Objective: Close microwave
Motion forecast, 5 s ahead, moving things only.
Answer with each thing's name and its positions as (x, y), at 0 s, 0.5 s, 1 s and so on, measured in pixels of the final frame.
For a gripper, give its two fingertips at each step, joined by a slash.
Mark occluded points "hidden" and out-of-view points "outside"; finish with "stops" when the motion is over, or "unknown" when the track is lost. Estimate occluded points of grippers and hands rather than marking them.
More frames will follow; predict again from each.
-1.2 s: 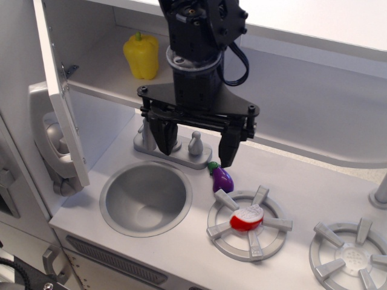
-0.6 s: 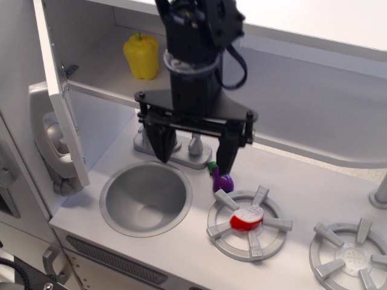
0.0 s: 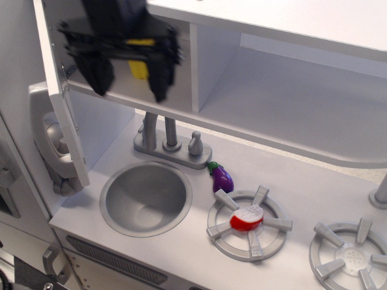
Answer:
white microwave door: (60, 84) (60, 84) (60, 84) (60, 84) (72, 84) (91, 77) (106, 69) (109, 68) (109, 68) (109, 68) (111, 65)
black robot gripper: (102, 95)/(160, 101) (57, 66)/(115, 69) (31, 54)/(87, 54) (34, 67)/(88, 66) (54, 80)/(108, 80) (92, 83)/(147, 83) (127, 71)/(183, 69) (140, 82)/(200, 83) (116, 104)/(176, 111) (74, 87)/(130, 93) (71, 71)/(123, 76)

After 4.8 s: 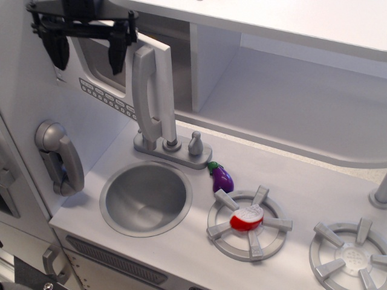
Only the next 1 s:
white microwave door: (109, 68) (115, 62) (120, 57)
black robot gripper: (62, 70)/(117, 74) (83, 73)/(133, 77) (109, 56)/(155, 60)

